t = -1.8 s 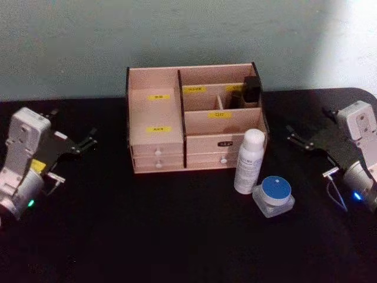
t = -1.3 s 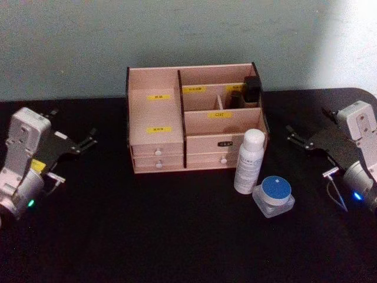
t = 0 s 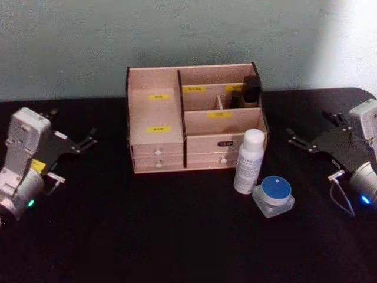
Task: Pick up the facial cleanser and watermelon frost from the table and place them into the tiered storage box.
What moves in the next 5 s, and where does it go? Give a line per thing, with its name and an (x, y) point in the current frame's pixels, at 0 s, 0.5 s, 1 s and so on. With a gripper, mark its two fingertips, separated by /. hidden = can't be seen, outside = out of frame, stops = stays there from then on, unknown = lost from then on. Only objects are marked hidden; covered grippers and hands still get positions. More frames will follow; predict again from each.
robot's right gripper: (291, 130)/(325, 111) (294, 137)/(327, 117) (281, 160)/(312, 136) (262, 169)/(290, 144) (248, 171)/(275, 146) (242, 165)/(268, 141) (237, 164)/(263, 141) stops

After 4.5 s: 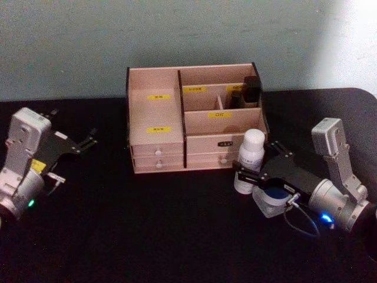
white spray bottle: (249, 162) (249, 162) (250, 161) (251, 160) (251, 159) (251, 155) (251, 147) (247, 125) (239, 102) (230, 83) (223, 78)
robot's right gripper: (236, 162)/(261, 141) (235, 162)/(261, 141) (236, 161)/(260, 142) (240, 157)/(255, 145) (240, 157)/(255, 145) (239, 153)/(255, 140) (239, 144)/(255, 131) (235, 123)/(251, 109) (226, 94)/(242, 80) (217, 79)/(234, 66) (208, 74)/(224, 61)

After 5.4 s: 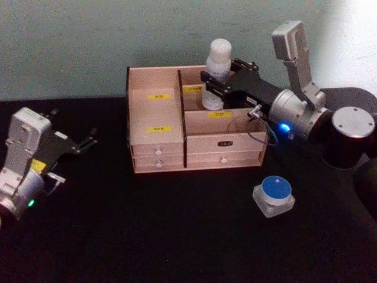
white spray bottle: (217, 75) (212, 72) (208, 74) (207, 76) (206, 81) (207, 85) (207, 87) (207, 87) (206, 91) (206, 95) (206, 95)
robot's right gripper: (204, 71)/(220, 59) (200, 69)/(216, 57) (196, 70)/(212, 59) (195, 72)/(210, 61) (195, 78)/(210, 67) (195, 82)/(211, 71) (195, 83)/(211, 72) (195, 83)/(211, 72) (193, 85)/(214, 70) (191, 87)/(217, 69) (195, 84)/(222, 65)

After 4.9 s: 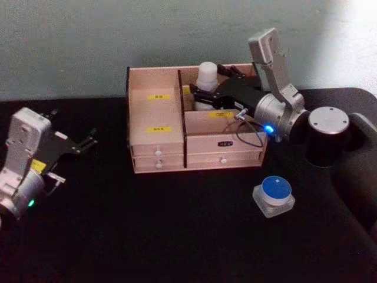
robot's right gripper: (193, 85)/(219, 67) (211, 85)/(239, 65) (239, 102)/(267, 80) (258, 144)/(284, 119) (267, 177)/(290, 151) (271, 193)/(293, 167) (273, 200)/(295, 174) (272, 202)/(293, 176) (269, 201)/(290, 176) stops

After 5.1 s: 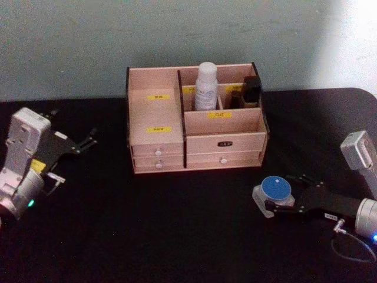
clear cream jar with blue lid: (274, 197) (274, 197) (274, 197) (274, 197) (273, 196) (273, 195) (271, 192) (269, 187) (267, 183) (252, 167) (234, 153)
robot's right gripper: (267, 202)/(288, 178) (267, 202)/(288, 179) (267, 201)/(287, 178) (267, 201)/(287, 178) (268, 198)/(285, 180) (269, 197)/(284, 180) (269, 197)/(284, 180) (268, 196)/(283, 179) (265, 187)/(280, 169) (249, 169)/(263, 150) (232, 157)/(245, 136)

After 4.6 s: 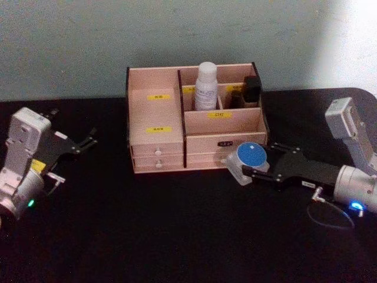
clear cream jar with blue lid: (248, 163) (230, 150) (213, 137) (197, 128) (182, 120) (173, 117) (166, 116) (161, 115) (160, 116) (158, 117) (157, 119)
robot's right gripper: (245, 166)/(259, 147) (228, 154)/(242, 134) (212, 141)/(225, 120) (195, 128)/(208, 107) (179, 123)/(192, 102) (168, 122)/(180, 101) (160, 118)/(172, 98) (159, 118)/(171, 98) (157, 121)/(168, 101) stops

